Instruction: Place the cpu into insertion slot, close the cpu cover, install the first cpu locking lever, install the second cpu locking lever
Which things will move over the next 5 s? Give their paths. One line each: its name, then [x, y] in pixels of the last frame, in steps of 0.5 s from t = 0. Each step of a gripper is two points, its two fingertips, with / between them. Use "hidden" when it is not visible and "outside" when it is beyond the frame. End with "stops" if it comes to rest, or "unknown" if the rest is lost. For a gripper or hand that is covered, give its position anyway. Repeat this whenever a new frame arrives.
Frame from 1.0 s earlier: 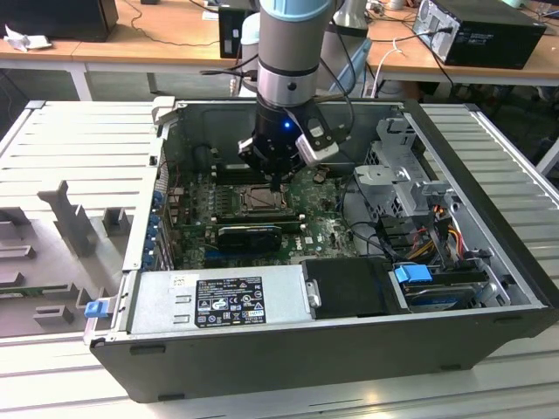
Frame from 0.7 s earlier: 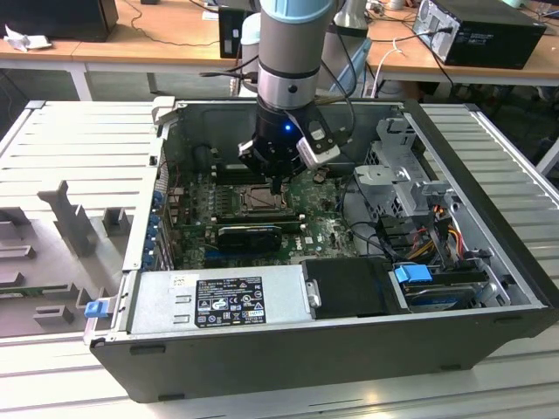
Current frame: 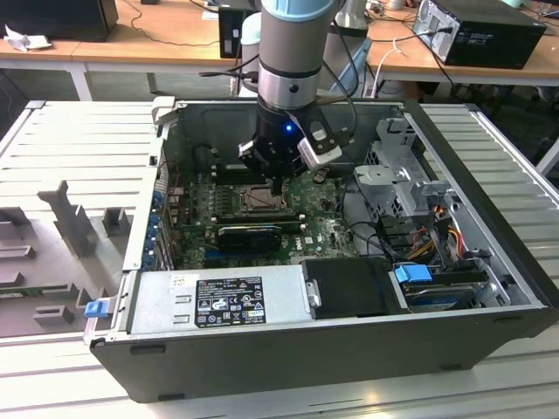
metal cpu locking lever: [274, 198] [272, 199] [269, 201] [265, 203] [263, 204] [261, 206] [260, 208] [259, 209] stops
gripper: [276, 194]/[276, 194] [275, 202]/[275, 202] [266, 203]/[265, 203] [257, 208]/[257, 208] [253, 208]/[252, 208] [250, 211]/[250, 211] [247, 212]/[247, 212] [245, 213]/[244, 213] stops

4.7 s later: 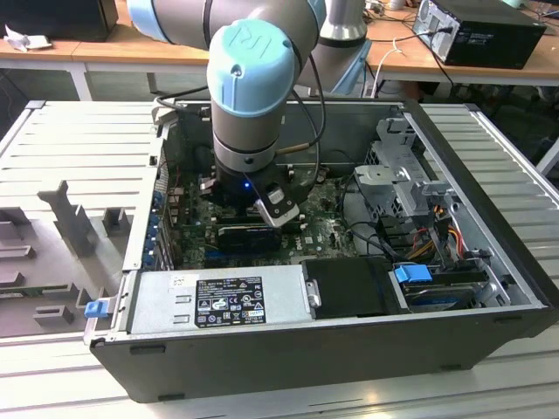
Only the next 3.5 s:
gripper: [241, 214]/[241, 214] [241, 214]/[241, 214] [241, 212]/[240, 212] [238, 212]/[238, 212] [238, 213]/[238, 213] [238, 209]/[237, 209] [238, 206]/[237, 206] [238, 202]/[237, 202]

